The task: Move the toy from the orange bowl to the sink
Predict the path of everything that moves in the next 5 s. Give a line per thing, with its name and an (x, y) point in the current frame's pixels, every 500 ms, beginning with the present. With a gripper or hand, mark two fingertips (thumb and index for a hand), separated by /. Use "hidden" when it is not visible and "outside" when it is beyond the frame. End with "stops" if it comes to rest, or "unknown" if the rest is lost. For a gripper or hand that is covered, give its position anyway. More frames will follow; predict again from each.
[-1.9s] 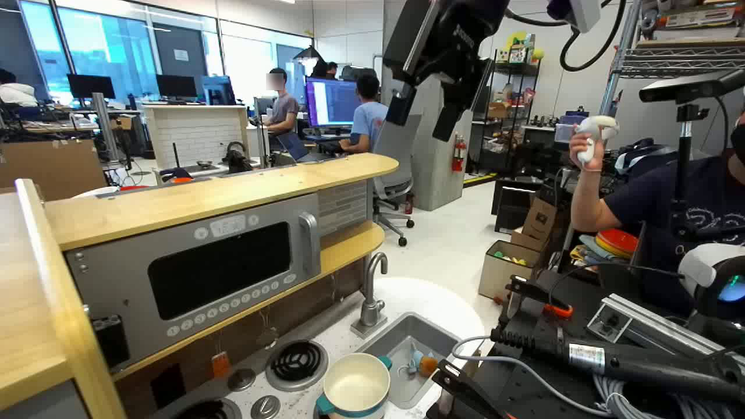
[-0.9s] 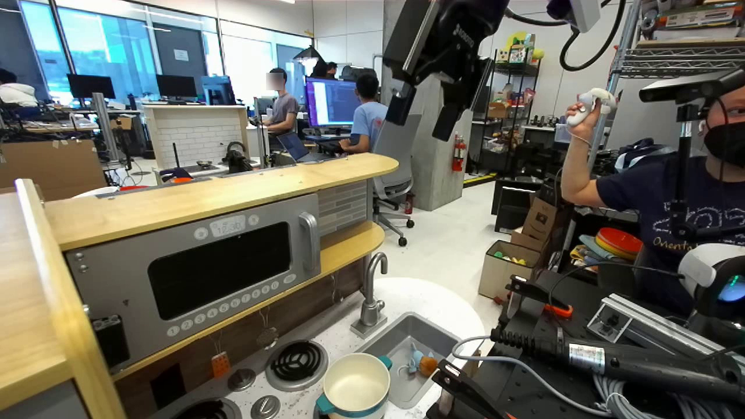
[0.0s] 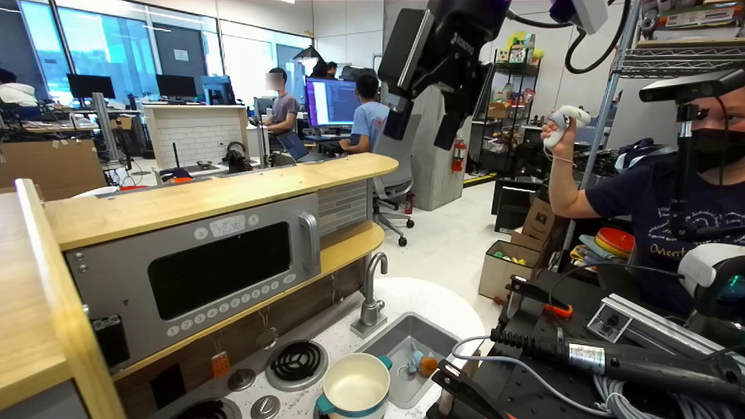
hand holding a white controller: (567, 121)/(544, 126) (546, 155)/(524, 162) outside (509, 212)/(490, 218) outside outside outside outside (474, 249)/(462, 254) (467, 253)/(451, 257) (465, 258)/(450, 261)
gripper: (440, 147)/(396, 139) (440, 208)/(391, 223) (428, 288)/(381, 330) (416, 325)/(371, 378) (388, 382)/outside outside outside outside outside outside outside

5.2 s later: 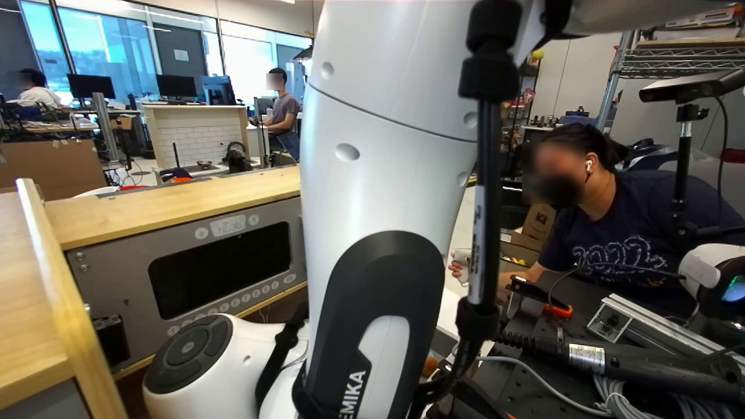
spotted brown plush toy: hidden hidden hidden hidden hidden (333, 374) (404, 304) (430, 286) (432, 285) (420, 298) (412, 315)
hand holding a white controller: (464, 260)/(449, 263) (467, 257)/(453, 260) outside (498, 221)/(480, 226) (513, 203)/(496, 208) outside outside outside outside (529, 230)/(512, 233) (529, 233)/(512, 235)
gripper: outside outside outside outside outside (371, 392)/(370, 394) (429, 328)/(428, 329) (454, 310)/(453, 311) (455, 305)/(454, 306) (441, 317)/(440, 317) (428, 330)/(428, 331)

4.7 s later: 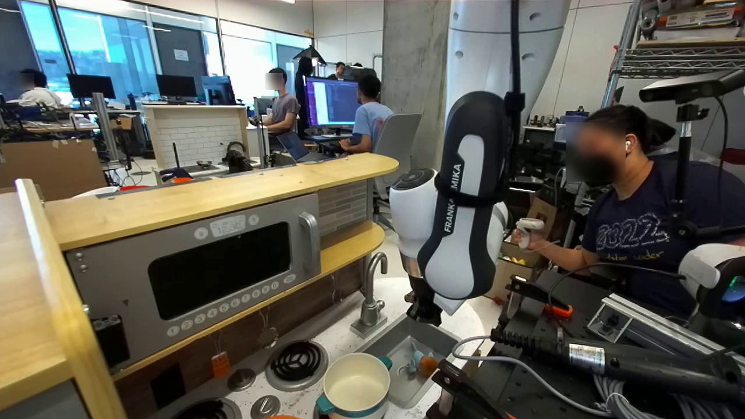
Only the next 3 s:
spotted brown plush toy: (417, 301) (410, 322) (405, 339) (402, 350) stops
hand holding a white controller: (529, 230)/(512, 234) (529, 234)/(512, 235) (539, 212)/(522, 209) (557, 188)/(538, 186) (574, 173)/(553, 178) outside outside
gripper: (436, 321)/(435, 322) (430, 332)/(428, 334) (438, 326)/(423, 343) (428, 316)/(404, 344) (434, 308)/(410, 343) (448, 319)/(422, 363) (449, 332)/(426, 387)

